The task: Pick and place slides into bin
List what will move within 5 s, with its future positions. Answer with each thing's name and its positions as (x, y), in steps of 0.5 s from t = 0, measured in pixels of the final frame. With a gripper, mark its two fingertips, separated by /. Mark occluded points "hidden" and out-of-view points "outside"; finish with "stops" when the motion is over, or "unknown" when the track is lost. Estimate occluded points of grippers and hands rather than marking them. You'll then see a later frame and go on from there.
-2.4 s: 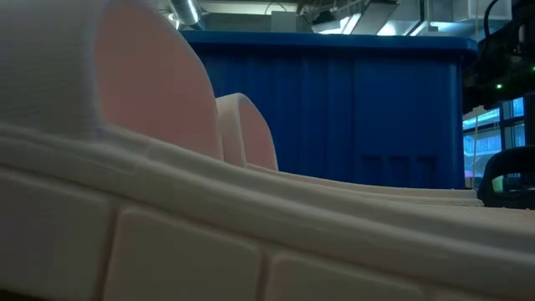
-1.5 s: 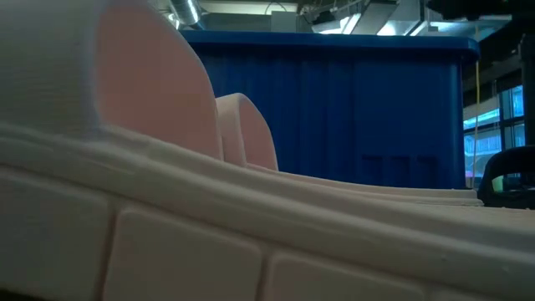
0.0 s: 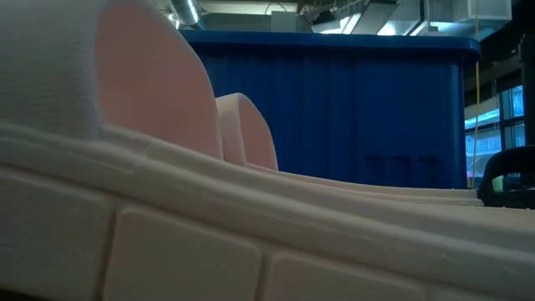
black slide sandal: hidden hidden hidden hidden hidden hidden hidden hidden hidden (351, 4) (337, 20)
black robot gripper: outside (450, 3)/(462, 22) outside outside outside outside outside outside outside outside (328, 23)/(343, 25)

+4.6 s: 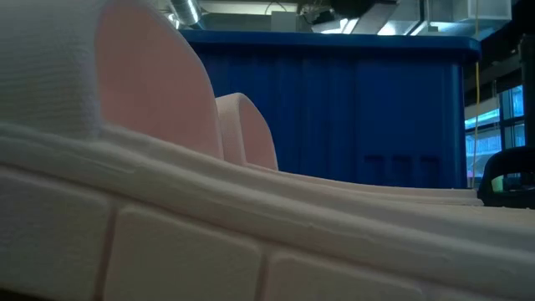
black slide sandal: (351, 4) (337, 20) hidden hidden hidden hidden hidden hidden hidden hidden hidden
black robot gripper: outside (326, 31)/(341, 33) (322, 65)/(338, 67) (324, 90)/(340, 92) (328, 109)/(345, 111) (331, 112)/(348, 114) (338, 123)/(355, 124) (341, 127)/(358, 129) (341, 127)/(358, 129) (334, 127)/(364, 129) (333, 127)/(366, 129)

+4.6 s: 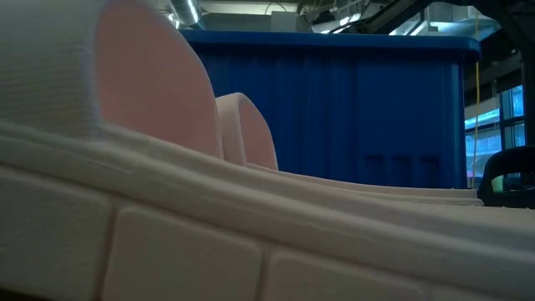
black slide sandal: (517, 178) (517, 178) (517, 178) (517, 178) (517, 178) (517, 178) (517, 178) (517, 178) (516, 165) (515, 98) (425, 37)
black robot gripper: (333, 127)/(366, 129) (333, 127)/(366, 129) outside outside outside outside outside outside (505, 166)/(532, 156) (506, 86)/(531, 77) outside

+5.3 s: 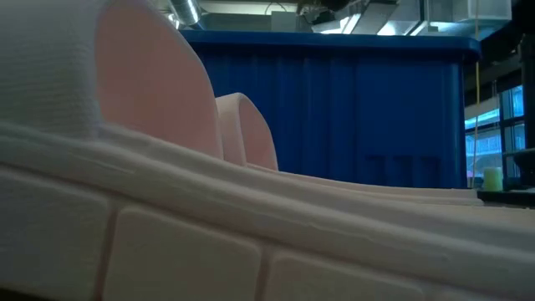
black robot gripper: outside outside outside (338, 120)/(355, 122) (347, 127)/(364, 129) (355, 134)/(372, 135) (355, 134)/(372, 135) (347, 134)/(380, 135) (336, 122)/(369, 124) (313, 89)/(346, 90) (301, 59)/(334, 60)

